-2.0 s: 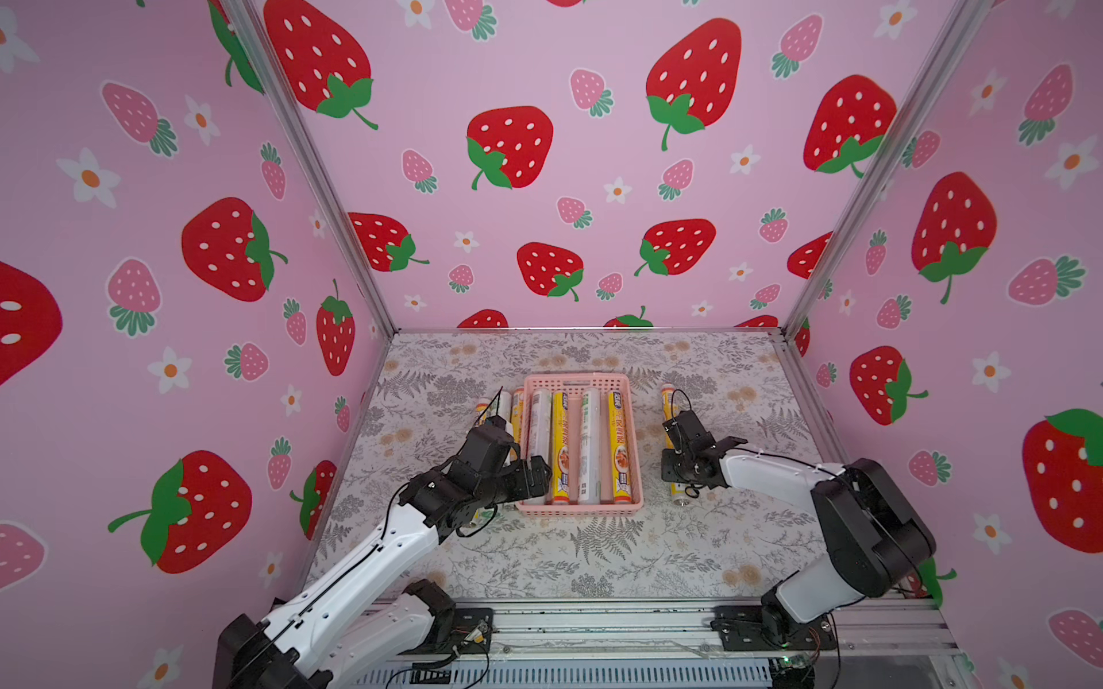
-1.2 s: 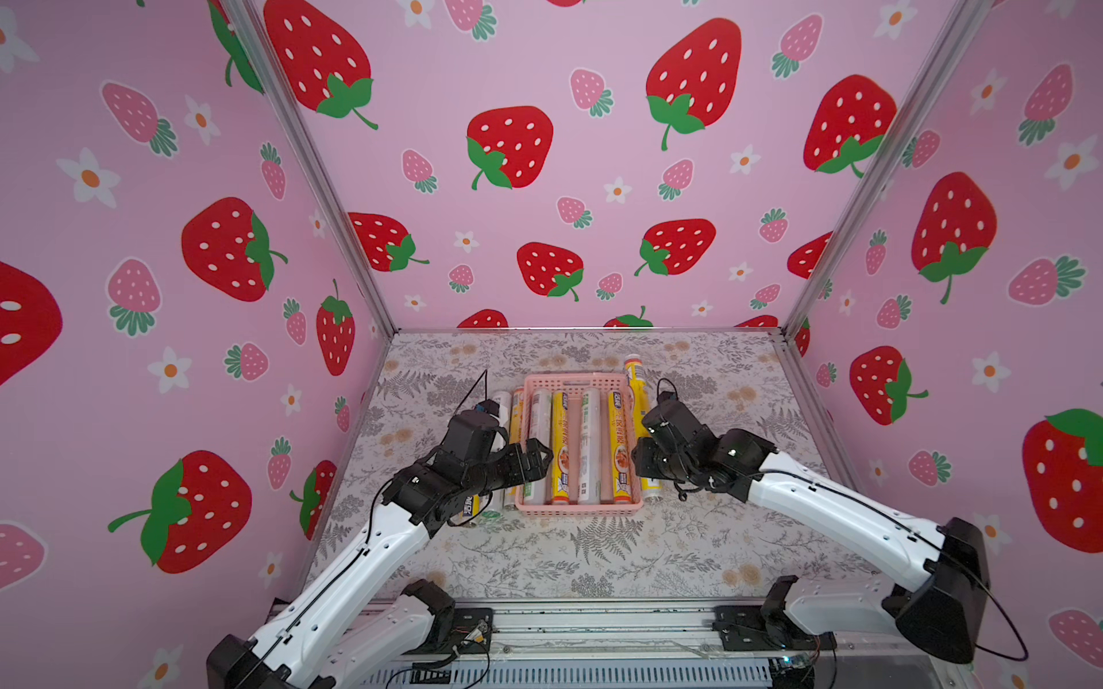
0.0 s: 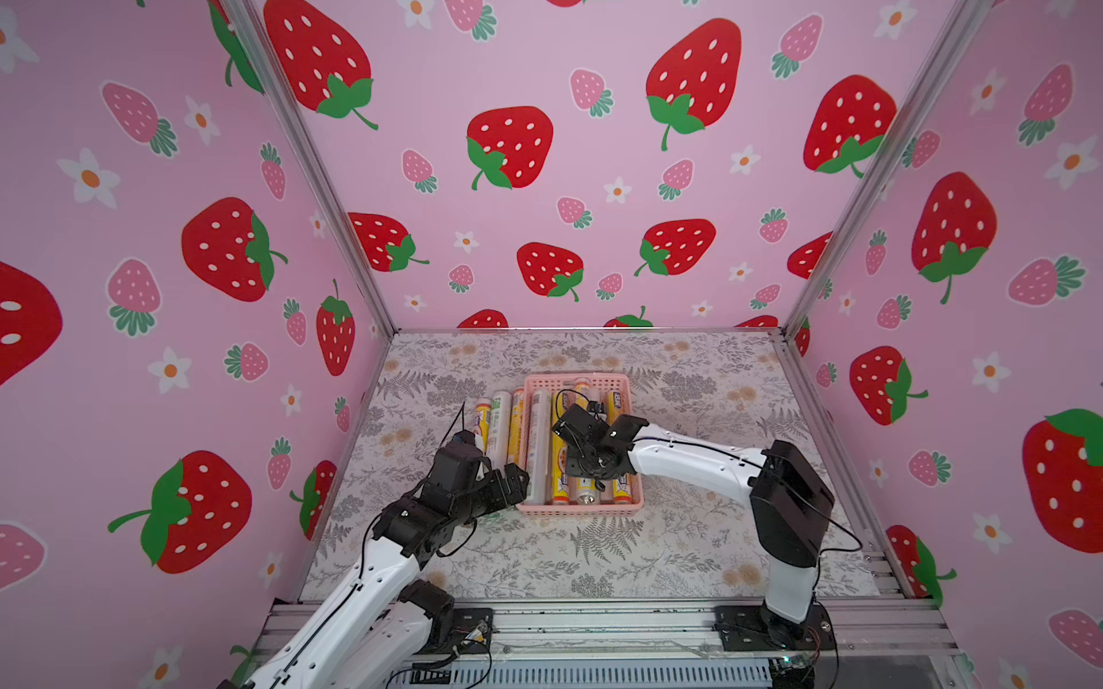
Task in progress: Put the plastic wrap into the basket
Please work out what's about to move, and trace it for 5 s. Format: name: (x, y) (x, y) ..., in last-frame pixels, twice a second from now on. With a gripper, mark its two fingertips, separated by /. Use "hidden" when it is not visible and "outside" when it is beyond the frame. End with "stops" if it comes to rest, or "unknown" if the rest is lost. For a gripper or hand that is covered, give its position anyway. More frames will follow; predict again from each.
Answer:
yellow plastic wrap roll: (479, 460) (479, 460) (479, 460) (479, 460) (478, 460) (476, 460) (475, 461) (473, 461) (466, 462) (456, 463) (448, 453)
robot's left gripper: (489, 491)/(527, 477) (486, 493)/(525, 478) (483, 495)/(522, 479) (480, 498)/(519, 481) (458, 498)/(500, 479) (447, 497)/(487, 478) (443, 494)/(477, 476) (447, 494)/(479, 479) (449, 499)/(478, 486) (455, 497)/(473, 488) (446, 490)/(465, 480)
robot's right gripper: (572, 465)/(589, 467) (564, 466)/(581, 468) (571, 471)/(588, 473) (565, 469)/(589, 471) (572, 448)/(597, 449) (606, 460)/(632, 458) (606, 472)/(631, 469) stops

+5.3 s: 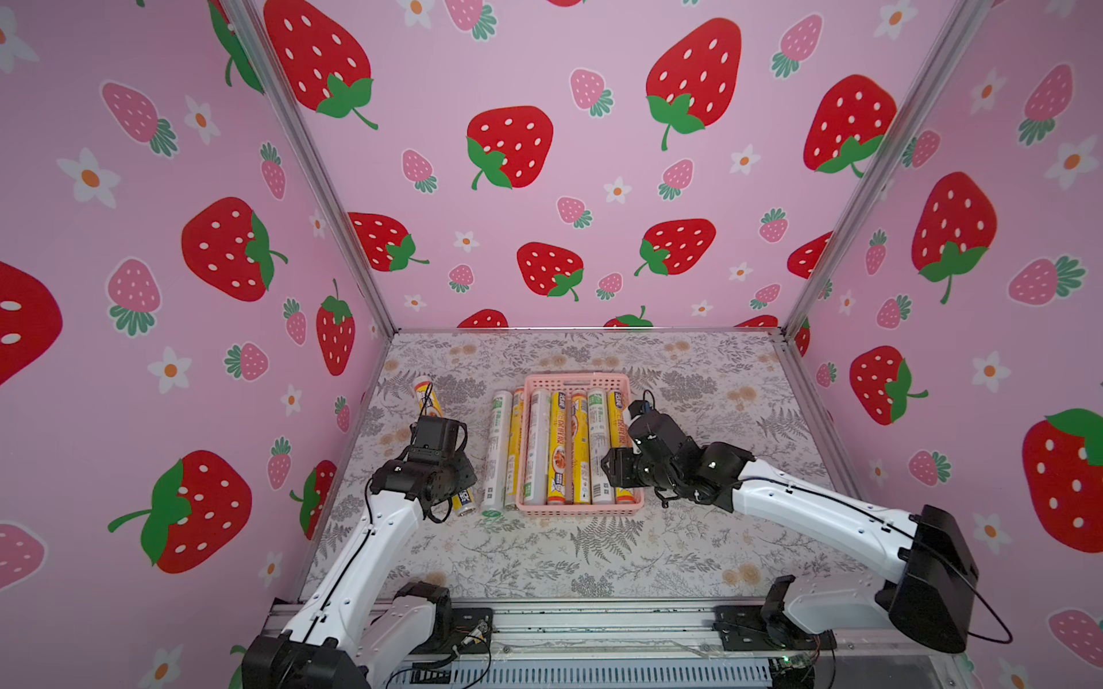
yellow plastic wrap roll: (445, 444) (503, 432) (560, 429) (590, 435) (607, 441) stops
robot's left gripper: (447, 482)/(466, 472) (497, 462)/(517, 456) (554, 466)/(573, 462) (585, 467)/(604, 463) (602, 472)/(622, 469) (606, 479)/(630, 476) (606, 479)/(635, 477) (566, 454)/(602, 452) (462, 474)/(501, 460) (465, 481)/(500, 467) (469, 483)/(501, 471)
robot's right gripper: (601, 465)/(625, 465) (614, 452)/(639, 452) (641, 463)/(667, 465) stops

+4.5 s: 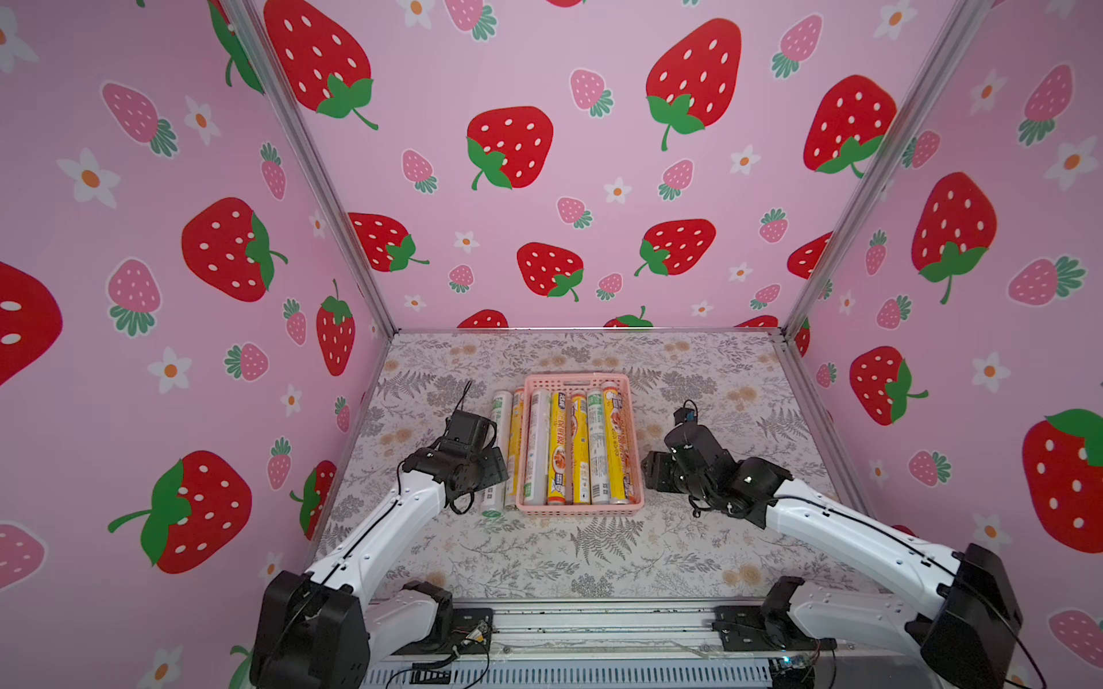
white and green plastic wrap roll: (498, 455) (496, 453) (484, 450) (480, 451) (470, 456) (462, 453) (484, 442) (546, 447) (569, 443) (585, 443) (584, 443)
robot's left gripper: (464, 481)/(500, 468) (469, 483)/(502, 471) (461, 480)/(492, 470) (464, 489)/(492, 479) (466, 492)/(489, 483) (460, 489)/(482, 478) (478, 479)/(502, 469) (539, 485)/(563, 480) (563, 477)/(586, 472) (579, 479)/(602, 475) (579, 475)/(610, 471)

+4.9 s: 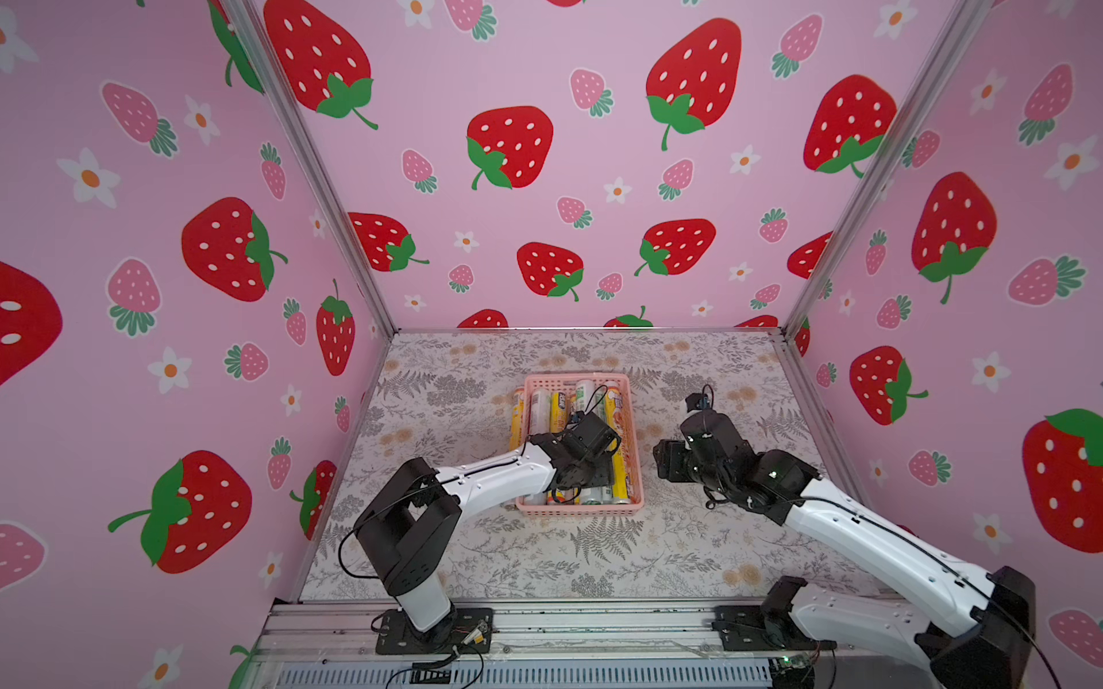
robot's left gripper: (580, 476)/(610, 472) (562, 465)/(596, 462) (487, 464)/(523, 453) (474, 476)/(508, 461) (485, 479)/(517, 466) (487, 477)/(518, 463) (478, 475)/(509, 462) (484, 479)/(515, 465) (491, 479)/(520, 466) (484, 485)/(514, 473) (477, 487)/(499, 478)

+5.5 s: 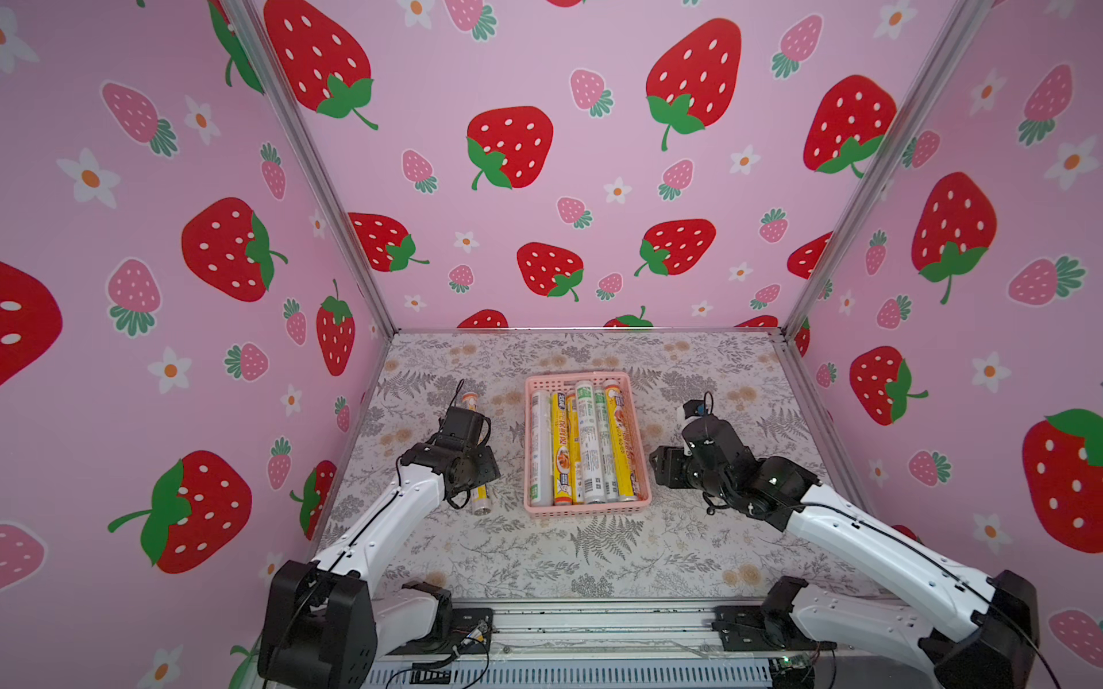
yellow plastic wrap roll: (477, 455) (476, 453) (473, 447) (493, 420) (538, 430) (561, 437) (567, 442) stops
robot's left gripper: (461, 481)/(491, 468) (465, 491)/(492, 481) (470, 488)/(489, 481) (490, 460)/(510, 454) (543, 468)/(563, 466) (554, 475)/(573, 472) (553, 478)/(576, 475) (538, 475)/(572, 472) (499, 477)/(539, 469) (448, 466)/(494, 449) (422, 442)/(469, 428)
robot's right gripper: (650, 459)/(677, 459) (649, 462)/(676, 462) (650, 464)/(677, 465) (651, 460)/(679, 461) (649, 457)/(677, 457) (649, 455)/(677, 455) (647, 456)/(675, 456) (643, 455)/(672, 456) (635, 479)/(661, 480) (623, 482)/(648, 484) (679, 439)/(723, 447)

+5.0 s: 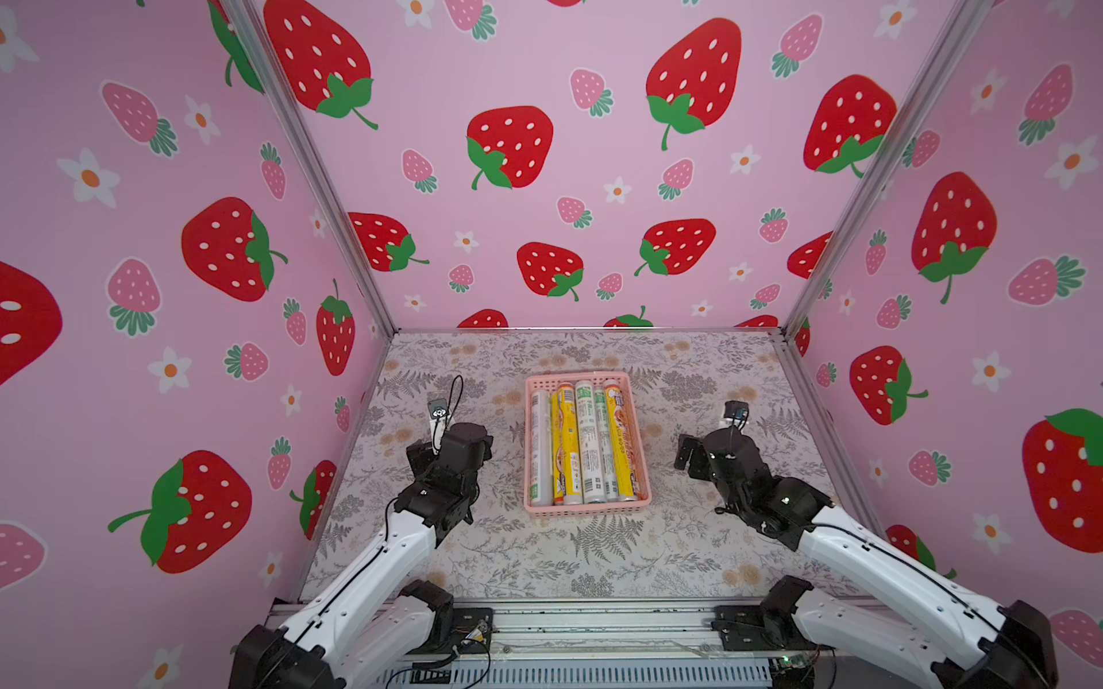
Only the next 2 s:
robot's right gripper: (679, 439)/(723, 447) (741, 430)/(786, 446) (727, 424)/(768, 434) (724, 418)/(764, 427) unknown

